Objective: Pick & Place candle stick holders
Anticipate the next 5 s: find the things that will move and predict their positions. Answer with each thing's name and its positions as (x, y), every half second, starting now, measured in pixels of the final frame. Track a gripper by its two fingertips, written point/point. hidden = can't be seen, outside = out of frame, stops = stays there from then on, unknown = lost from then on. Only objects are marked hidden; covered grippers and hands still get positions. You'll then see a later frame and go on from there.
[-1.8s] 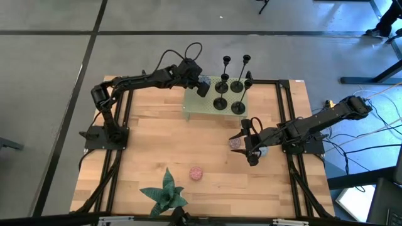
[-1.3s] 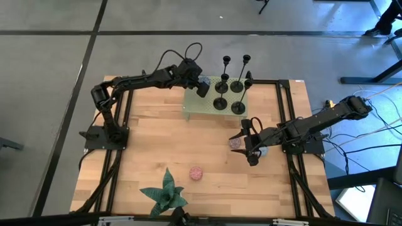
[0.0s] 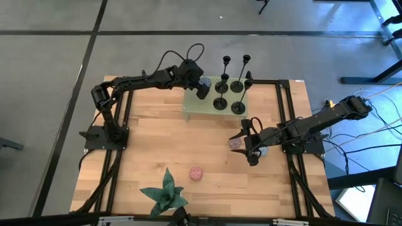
robot's left gripper: (202, 81)/(209, 88) (202, 81)/(209, 89) (202, 81)/(209, 89) (203, 83)/(209, 91) (202, 81)/(209, 89) (202, 81)/(209, 89) (202, 82)/(209, 89) (201, 81)/(208, 88) (201, 82)/(208, 90) (203, 82)/(210, 91) (193, 72)/(201, 84)

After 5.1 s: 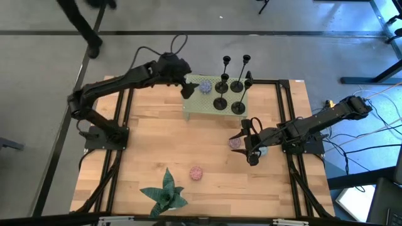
green potted plant: (165, 196) (165, 196) (165, 196) (165, 196) (165, 196) (165, 199) (166, 204) stops
robot's left gripper: (191, 73)/(198, 85) (185, 92)/(189, 107) (184, 116)/(184, 132) (185, 137)/(180, 154) (184, 143)/(180, 159) (189, 150)/(186, 166) (197, 152)/(193, 168) (197, 147)/(193, 162) (185, 138)/(181, 155) (182, 142)/(178, 159) (181, 144)/(176, 161)
robot's right gripper: (232, 150)/(230, 140) (232, 150)/(230, 140) (232, 150)/(230, 140) (230, 150)/(229, 139) (226, 145)/(225, 133) (226, 142)/(226, 130) (226, 142)/(226, 130) (222, 145)/(222, 134) (209, 162)/(208, 149) (197, 176)/(194, 161) (197, 179)/(194, 165)

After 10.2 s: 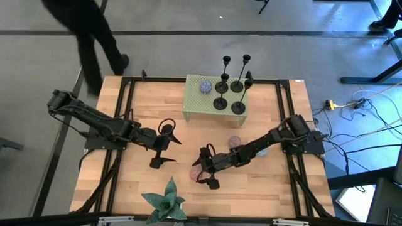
robot's left gripper: (181, 144)/(176, 161) (181, 144)/(176, 161) (181, 144)/(176, 161) (181, 144)/(176, 161) (181, 144)/(176, 161) (182, 144)/(177, 161) (185, 139)/(183, 156) (186, 135)/(185, 152) (185, 135)/(185, 152) (185, 135)/(185, 152) (185, 140)/(184, 156)

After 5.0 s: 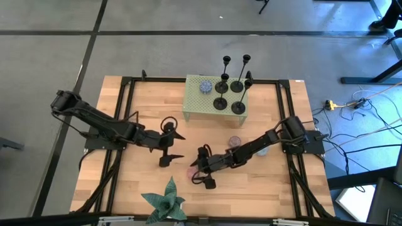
pink succulent-shaped candle: (193, 173) (193, 173) (194, 173) (194, 172) (195, 167) (198, 145) (200, 122) (202, 104) (204, 103) stops
robot's left gripper: (185, 140)/(184, 156) (191, 154)/(187, 170) (197, 160)/(192, 175) (201, 167)/(195, 181) (200, 167)/(195, 179) (202, 146)/(201, 159) (202, 106)/(205, 118) (203, 98)/(208, 108) (205, 97)/(210, 107) stops
robot's right gripper: (193, 179)/(191, 166) (196, 173)/(194, 160) (213, 165)/(213, 151) stops

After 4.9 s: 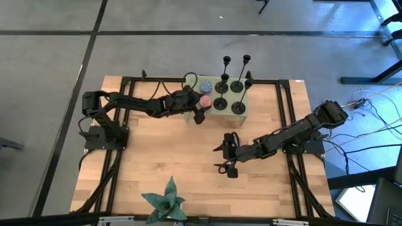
robot's left gripper: (206, 96)/(211, 106) (207, 96)/(212, 108) (207, 90)/(212, 102) (198, 91)/(200, 106) (188, 103)/(189, 119) (187, 106)/(188, 121) (187, 106)/(188, 121) (187, 106)/(187, 121) (187, 106)/(188, 121) (186, 107)/(187, 122) (190, 123)/(189, 138)
robot's right gripper: (214, 164)/(213, 151) (214, 164)/(214, 151) (214, 164)/(214, 151) (218, 176)/(215, 163) (218, 161)/(218, 148) (234, 146)/(238, 136) (231, 144)/(237, 135) (232, 146)/(237, 136) (230, 149)/(233, 139) stops

